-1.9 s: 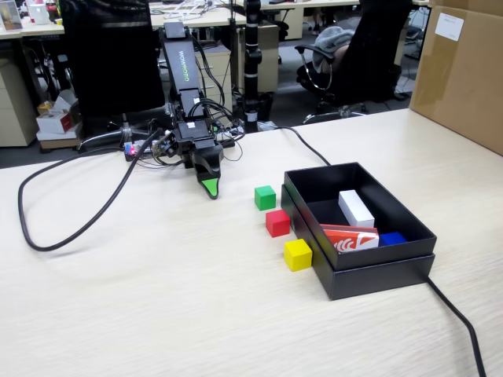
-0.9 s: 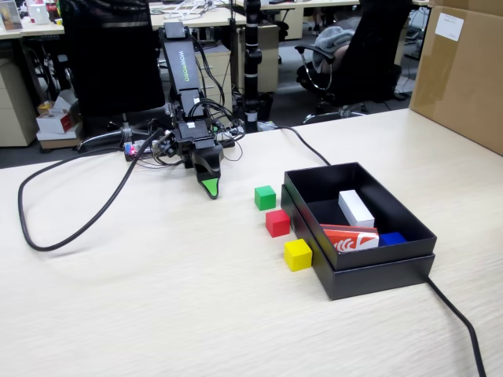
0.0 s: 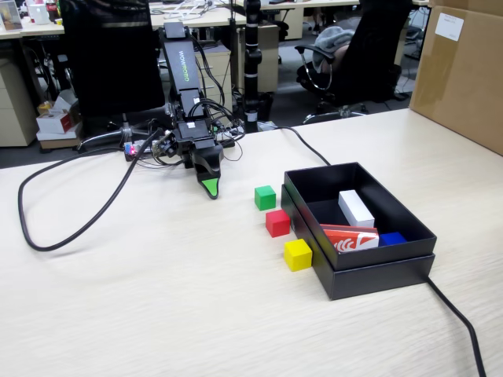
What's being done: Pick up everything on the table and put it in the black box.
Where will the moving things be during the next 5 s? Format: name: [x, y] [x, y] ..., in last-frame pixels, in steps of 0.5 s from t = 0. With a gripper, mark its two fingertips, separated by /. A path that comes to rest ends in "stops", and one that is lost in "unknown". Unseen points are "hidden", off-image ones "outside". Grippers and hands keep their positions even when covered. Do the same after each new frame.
green cube: [265, 198] [265, 198] [265, 198] [265, 198] [265, 198] [265, 198] [265, 198] [265, 198] [258, 192] [283, 135] [313, 176]
black robot gripper: [214, 197]/[215, 177] [214, 197]/[215, 177] [214, 197]/[215, 177] [223, 176]/[227, 165] [238, 165]/[247, 161] [253, 181]/[266, 183] [260, 194]/[276, 201] [263, 196]/[276, 206] [255, 193]/[263, 202] [280, 139]/[294, 143] [311, 178]/[324, 184]

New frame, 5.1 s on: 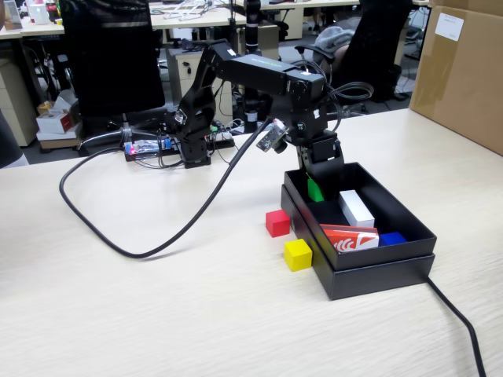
green cube: [319, 189] [326, 214] stops
red cube: [277, 223] [277, 223] [277, 223] [277, 223] [277, 223] [276, 221] [280, 196] [329, 139] [323, 189] [320, 193] [309, 201]
black robot gripper: [317, 191]/[330, 197] [314, 196]/[329, 207] [299, 202]/[316, 212] [284, 207]/[304, 216] [270, 212]/[291, 221] [272, 218]/[285, 226] [277, 197]/[287, 205] [322, 143]/[338, 147] [319, 186]/[334, 193] [317, 174]/[342, 175] [274, 195]/[288, 199]

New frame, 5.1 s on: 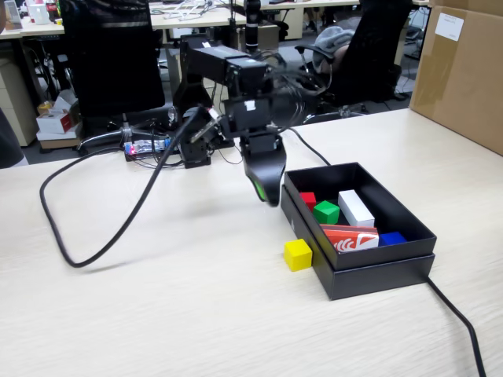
yellow cube: [298, 255] [298, 255] [298, 255] [296, 246] [313, 218] [331, 190] [336, 187] [332, 201] stops
black robot gripper: [263, 201]/[274, 206] [279, 236]/[296, 245] [288, 248]/[305, 260] [289, 248]/[298, 259] [307, 221]/[318, 230] [325, 193]/[338, 201] [313, 176]/[331, 174] [282, 166]/[304, 149] [224, 187]/[238, 172] [221, 191]/[231, 173] [218, 195]/[223, 174]

